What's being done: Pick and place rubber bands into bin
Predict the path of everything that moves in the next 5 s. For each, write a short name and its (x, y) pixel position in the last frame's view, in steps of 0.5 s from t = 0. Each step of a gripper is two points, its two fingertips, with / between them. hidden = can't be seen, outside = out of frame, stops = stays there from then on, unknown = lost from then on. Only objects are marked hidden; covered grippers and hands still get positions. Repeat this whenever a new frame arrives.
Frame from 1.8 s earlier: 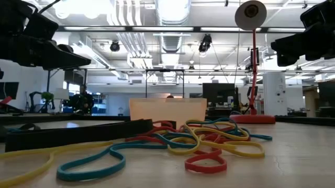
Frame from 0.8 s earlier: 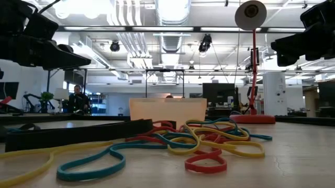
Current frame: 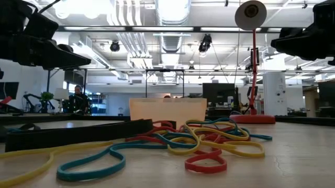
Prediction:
robot's left gripper: (90, 70)/(85, 70) (92, 56)/(89, 47) (94, 67)/(92, 59) (96, 90)/(92, 84) (96, 93)/(88, 82) (109, 45)/(87, 26) (119, 92)/(104, 88) (111, 118)/(97, 120) (104, 132)/(89, 135) (98, 134)/(92, 136) (106, 99)/(106, 99)
robot's right gripper: (273, 44)/(270, 44) (274, 26)/(271, 29) (272, 25)/(269, 28) (270, 32)/(267, 35) (267, 36)/(264, 38) (267, 31)/(264, 33) (267, 32)/(264, 34) (266, 37)/(264, 39) (266, 37)/(264, 39) stops

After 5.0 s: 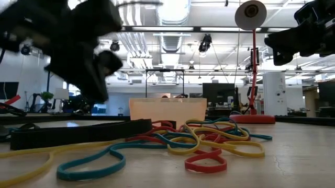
large black rubber band: (82, 134) (82, 134) (82, 134) (82, 134) (82, 134) (90, 125) (125, 93) (166, 54) (164, 74) (166, 93) (171, 113)
robot's left gripper: (106, 99)/(106, 99) (105, 106)/(105, 106) (111, 118)/(104, 119) (110, 127)/(103, 128) (102, 132)/(101, 132) (113, 117)/(113, 117) (141, 71)/(141, 71) (165, 39)/(165, 39) (162, 64)/(162, 64) (162, 68)/(164, 72) (157, 76)/(157, 79)
robot's right gripper: (266, 39)/(263, 41) (265, 43)/(263, 46) (265, 46)/(262, 48) (265, 46)/(262, 48) (265, 46)/(262, 48) (265, 46)/(262, 48) (264, 49)/(262, 52) stops

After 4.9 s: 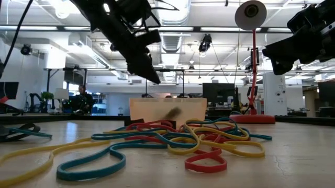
short wide black rubber band: (135, 123) (135, 123) (135, 123) (135, 123) (135, 122) (135, 119) (136, 115) (134, 115) (132, 119) (129, 123) (144, 104)
robot's left gripper: (157, 79)/(158, 82) (123, 82)/(118, 82) (124, 89)/(118, 92) (129, 117)/(124, 123) (132, 124)/(128, 129) (131, 128)/(131, 129) (135, 119)/(135, 119) (129, 120)/(128, 120) (128, 123)/(126, 124) (125, 126)/(124, 126) (140, 108)/(140, 108)
robot's right gripper: (264, 50)/(261, 53) (264, 53)/(262, 55) (264, 54)/(262, 56) (264, 54)/(262, 56) (264, 54)/(262, 56) (264, 54)/(262, 56) (265, 54)/(262, 57) (264, 63)/(262, 65) stops

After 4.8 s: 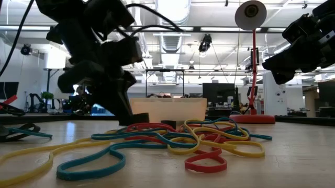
short wide black rubber band: (134, 120) (160, 79) (160, 86) hidden hidden hidden hidden hidden hidden hidden hidden
short wide black rubber band: (169, 125) (169, 125) (169, 125) (169, 125) (169, 125) (169, 125) (169, 125) (169, 125) (169, 124) (173, 122) (175, 110)
robot's left gripper: (131, 121)/(131, 121) (158, 81)/(158, 81) (158, 87)/(158, 87) (156, 86)/(156, 88) (132, 69)/(127, 68) (99, 79)/(92, 79) (87, 70)/(81, 67) (85, 68)/(80, 65) (86, 69)/(80, 67) stops
robot's right gripper: (264, 64)/(262, 66) (264, 64)/(262, 66) (264, 64)/(262, 66) (263, 52)/(260, 55) (262, 34)/(258, 37) (207, 60)/(204, 62) (176, 91)/(173, 91) (168, 108)/(164, 106) (169, 123)/(165, 120) (175, 131)/(172, 129) (174, 117)/(174, 117)

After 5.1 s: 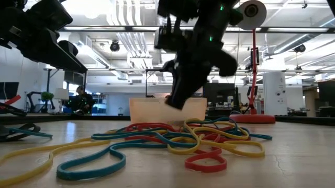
short wide black rubber band: (175, 103) (169, 80) (166, 114) (167, 117) stops
twisted black rubber band: (17, 133) (17, 133) (17, 133) (17, 133) (17, 133) (21, 125) (26, 117) (51, 95) (99, 88) (110, 117) (119, 123)
teal rubber band: (23, 134) (23, 134) (23, 134) (23, 134) (23, 134) (22, 130) (20, 125) (49, 113) (108, 110) (108, 128) (108, 130)
robot's left gripper: (86, 71)/(80, 68) (89, 67)/(83, 64) (89, 68)/(83, 66) (72, 88)/(60, 83) (50, 120)/(34, 115) (41, 129)/(24, 124) (35, 138)/(24, 136) (73, 87)/(73, 87) (102, 80)/(102, 80) (103, 110)/(97, 110) (127, 98)/(124, 97)
robot's right gripper: (173, 106)/(173, 106) (166, 82)/(166, 82) (167, 87)/(167, 88) (173, 81)/(167, 82) (185, 81)/(177, 83) (189, 85)/(181, 87) (188, 85)/(181, 87) (192, 88)/(185, 89) (197, 92)/(191, 93) stops

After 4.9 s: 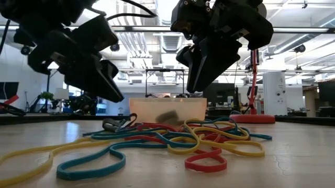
twisted black rubber band: (119, 123) (119, 123) (122, 123) (122, 123) (122, 122) (122, 123) (128, 100) (125, 95) (122, 108) (123, 109) (126, 112)
teal rubber band: (108, 130) (108, 130) (110, 130) (110, 130) (110, 130) (112, 130) (119, 117) (121, 114) (121, 120) stops
robot's left gripper: (122, 100)/(120, 100) (130, 105)/(128, 105) (135, 122)/(133, 122) (138, 121)/(136, 122) (141, 120)/(135, 121) (138, 121)/(136, 121) (143, 100)/(143, 100) (141, 89)/(139, 88) (137, 103)/(134, 102) (140, 97)/(137, 96) (138, 100)/(134, 98)
robot's right gripper: (197, 92)/(191, 93) (196, 92)/(191, 93) (197, 92)/(191, 93) (197, 92)/(191, 93) (197, 93)/(192, 94) (198, 94)/(193, 95) (201, 99)/(197, 100) (202, 103)/(198, 104) (202, 103)/(197, 104) (201, 103)/(196, 103) (199, 102)/(195, 102)

